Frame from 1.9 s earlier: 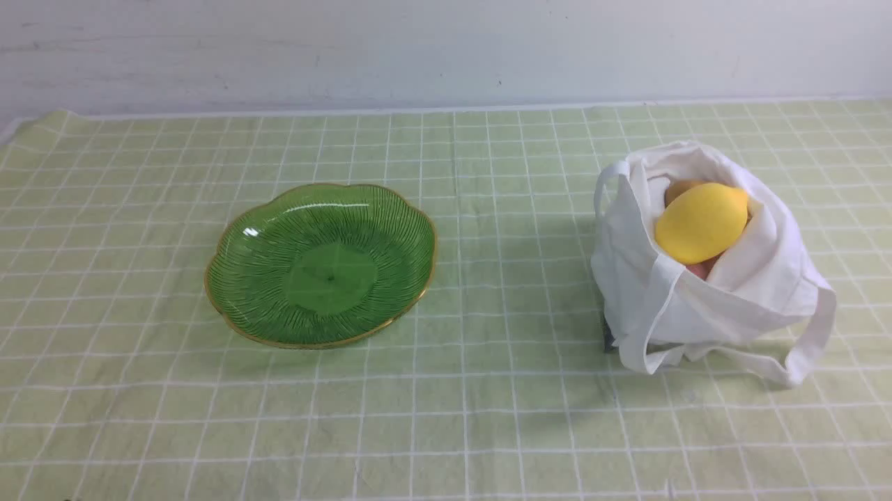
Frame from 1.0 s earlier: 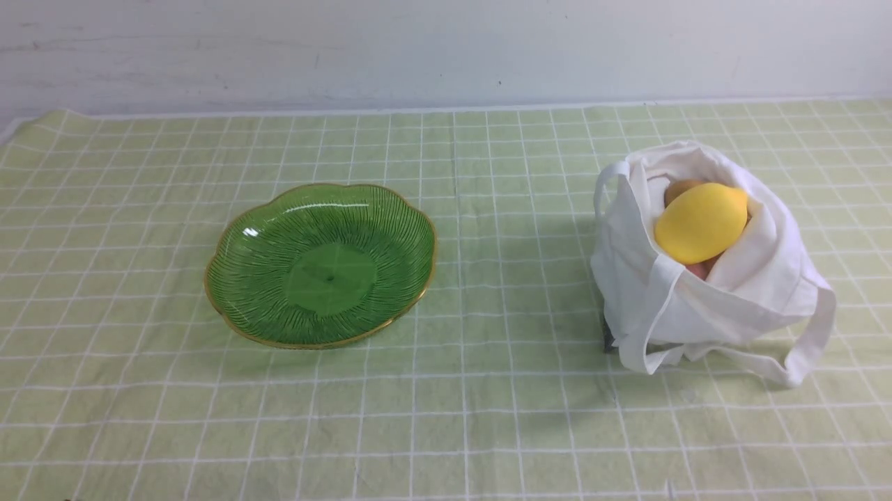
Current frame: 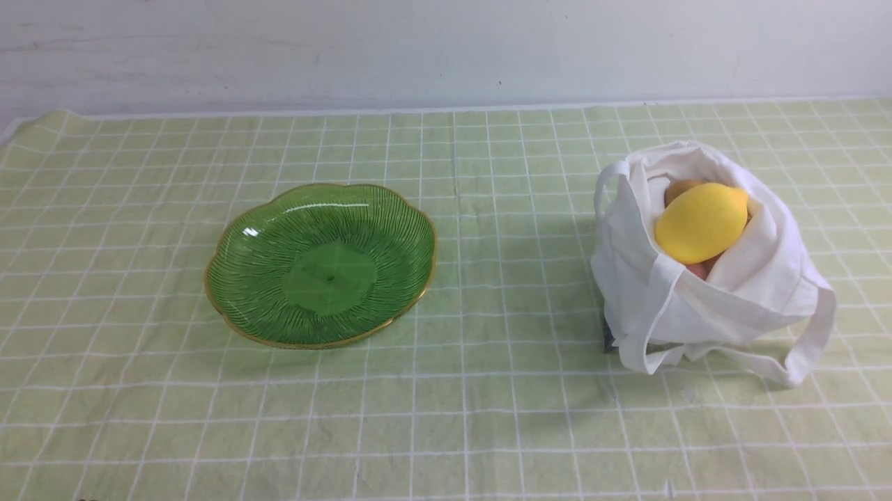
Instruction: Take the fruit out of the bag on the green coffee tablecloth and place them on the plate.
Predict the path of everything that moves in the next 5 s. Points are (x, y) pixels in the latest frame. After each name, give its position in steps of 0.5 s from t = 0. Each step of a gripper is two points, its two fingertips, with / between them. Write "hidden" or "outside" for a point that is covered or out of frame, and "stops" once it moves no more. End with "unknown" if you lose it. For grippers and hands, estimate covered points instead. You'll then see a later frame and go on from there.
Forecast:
yellow lemon: (701, 223) (701, 223) (701, 223) (701, 223) (701, 223) (701, 223) (701, 223) (701, 223) (699, 222) (693, 216) (670, 214)
robot's left gripper: outside outside outside outside (199, 478)/(199, 478) outside outside outside outside outside outside
robot's right gripper: outside outside outside outside outside outside (878, 290)/(878, 290) (709, 227)/(753, 240) (664, 203)/(732, 239) (663, 203)/(723, 236) (673, 200)/(731, 224)

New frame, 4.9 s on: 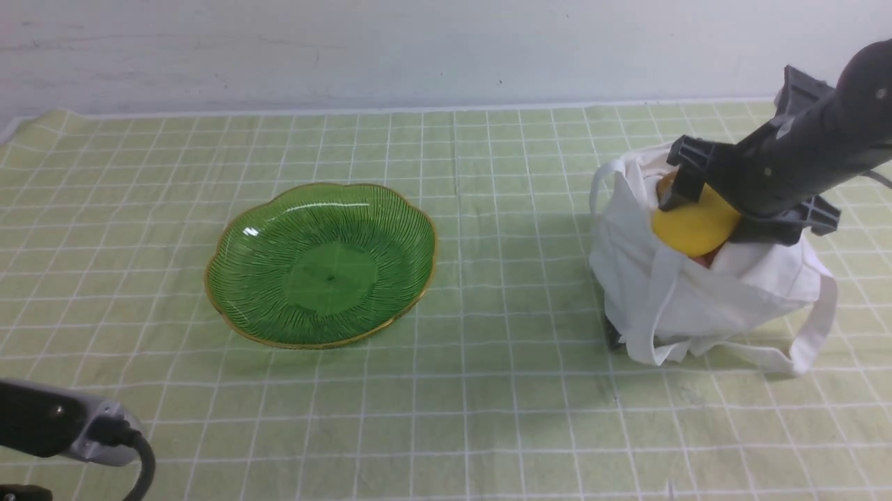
yellow lemon: (695, 217) (567, 201) (419, 218) (361, 264) (310, 284) (275, 264) (286, 278) (281, 281) (269, 280) stops
robot's left gripper: outside outside outside outside outside outside outside outside outside (72, 487)/(72, 487) (1, 487)/(1, 487)
robot's right gripper: (670, 206)/(726, 232) (646, 113)/(704, 140) (382, 209)/(436, 217) (334, 245)/(385, 251) (333, 252)/(391, 253) (622, 53)/(622, 53) outside outside stops

